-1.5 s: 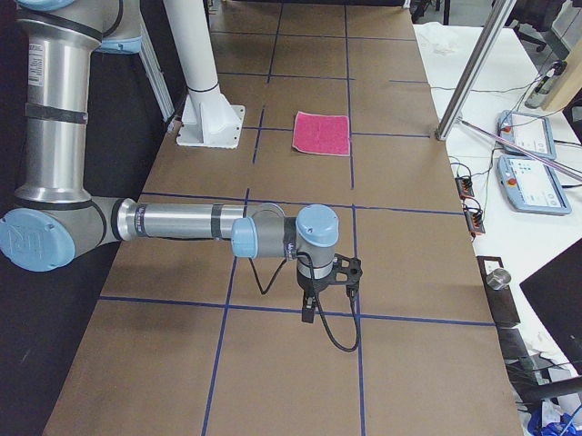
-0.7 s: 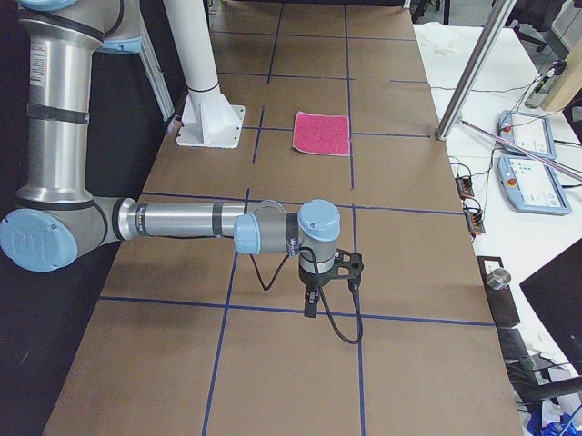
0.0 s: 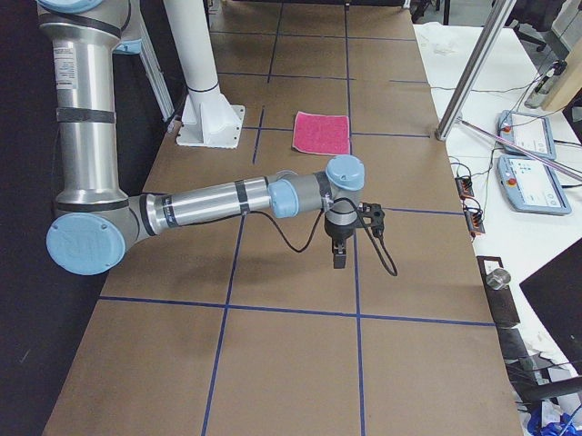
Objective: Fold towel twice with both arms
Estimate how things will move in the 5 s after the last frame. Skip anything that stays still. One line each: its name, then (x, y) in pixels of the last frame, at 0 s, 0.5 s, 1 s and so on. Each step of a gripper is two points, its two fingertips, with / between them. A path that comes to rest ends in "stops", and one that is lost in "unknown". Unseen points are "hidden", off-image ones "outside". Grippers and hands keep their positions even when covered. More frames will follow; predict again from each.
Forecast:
robot's left gripper: (348, 2)/(346, 10) (347, 33)/(349, 42) (333, 62)/(338, 71) (314, 79)/(324, 89) (300, 89)/(312, 100) (292, 95)/(304, 106) (293, 96)/(304, 107) (294, 98)/(305, 109) (293, 100)/(304, 112) (293, 103)/(304, 115) (294, 105)/(303, 115)
robot's right gripper: (336, 240)/(337, 267) (341, 195)/(340, 218) (329, 155)/(324, 173) (312, 133)/(303, 148) (298, 126)/(287, 139) (294, 129)/(283, 142) (303, 132)/(292, 145) (308, 139)/(298, 152) stops

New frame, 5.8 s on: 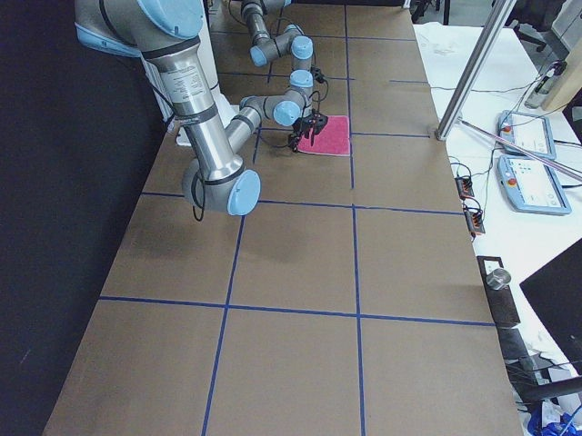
robot's right gripper: (306, 139)/(295, 152) (306, 137)/(295, 150) (306, 138)/(295, 150) (306, 138)/(295, 150) (306, 138)/(295, 151) (305, 143)/(294, 156) (303, 140)/(291, 152) (301, 142)/(291, 152) (300, 144)/(291, 152) (297, 147)/(293, 150) (294, 149)/(294, 149)

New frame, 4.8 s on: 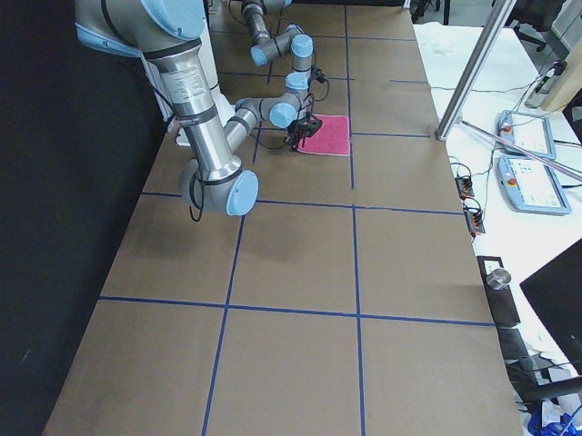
robot's left gripper: (300, 113)/(300, 113) (300, 113)/(300, 113) (302, 112)/(302, 112) (306, 108)/(306, 108) (309, 104)/(310, 104) (307, 101)/(307, 101) (305, 98)/(305, 98) (308, 98)/(308, 98) (310, 100)/(310, 100) (311, 102)/(311, 102) (313, 105)/(313, 105)
robot's right gripper: (296, 148)/(294, 150) (294, 149)/(294, 149) (297, 146)/(297, 146) (300, 144)/(300, 144) (302, 139)/(302, 139) (299, 134)/(299, 134) (299, 133)/(299, 133) (306, 134)/(306, 134) (309, 136)/(308, 136) (309, 139)/(309, 139) (311, 142)/(311, 142)

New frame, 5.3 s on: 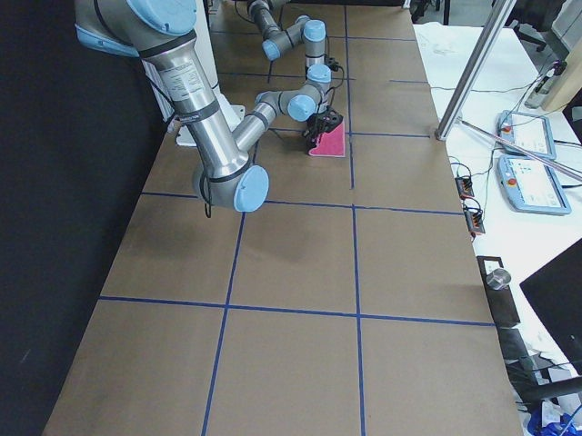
robot's left gripper: (314, 107)/(314, 107) (319, 108)/(319, 108) (323, 108)/(323, 108) (327, 109)/(327, 109) (330, 109)/(330, 109) (331, 109)/(331, 109) (332, 109)/(332, 109) (334, 105)/(342, 108) (341, 93)/(355, 98) (338, 80)/(346, 86) (331, 88)/(336, 96)
robot's right gripper: (313, 144)/(313, 144) (316, 145)/(316, 145) (321, 144)/(321, 145) (325, 144)/(325, 144) (327, 145)/(327, 145) (329, 143)/(329, 143) (331, 142)/(328, 145) (343, 137)/(332, 148) (352, 130)/(340, 144) (355, 121)/(345, 138) (350, 141)/(346, 160)

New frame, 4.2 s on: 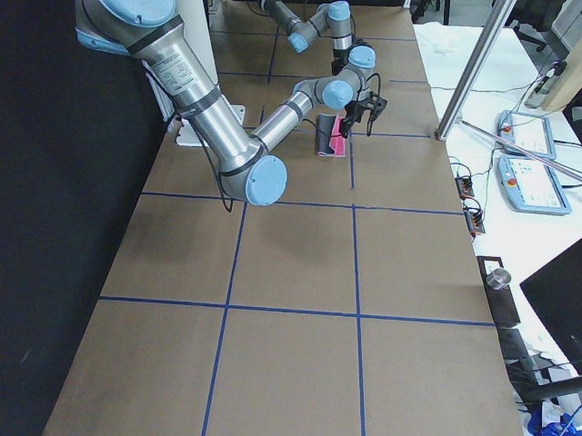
robot's left gripper: (340, 86)/(352, 91) (335, 81)/(341, 88) (330, 96)/(334, 105) (324, 105)/(327, 113) (322, 109)/(324, 115) (321, 110)/(323, 115) stops
robot's right gripper: (356, 123)/(345, 138) (351, 129)/(345, 148) (350, 149)/(347, 169) (349, 153)/(347, 172) (349, 157)/(346, 176) (352, 173)/(351, 193) (356, 185)/(356, 205) (356, 184)/(356, 204) (356, 181)/(355, 202) stops

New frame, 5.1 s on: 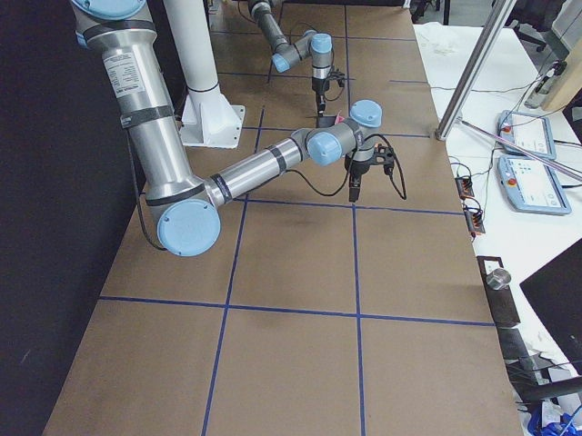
robot's left gripper: (319, 114)/(320, 117) (320, 115)/(321, 118) (320, 115)/(321, 117) (321, 116)/(321, 116) (326, 115)/(326, 115) (329, 115)/(329, 115) (334, 124)/(334, 124) (327, 136)/(327, 136) (325, 141)/(325, 141) (325, 138)/(323, 144) (333, 123)/(327, 138)

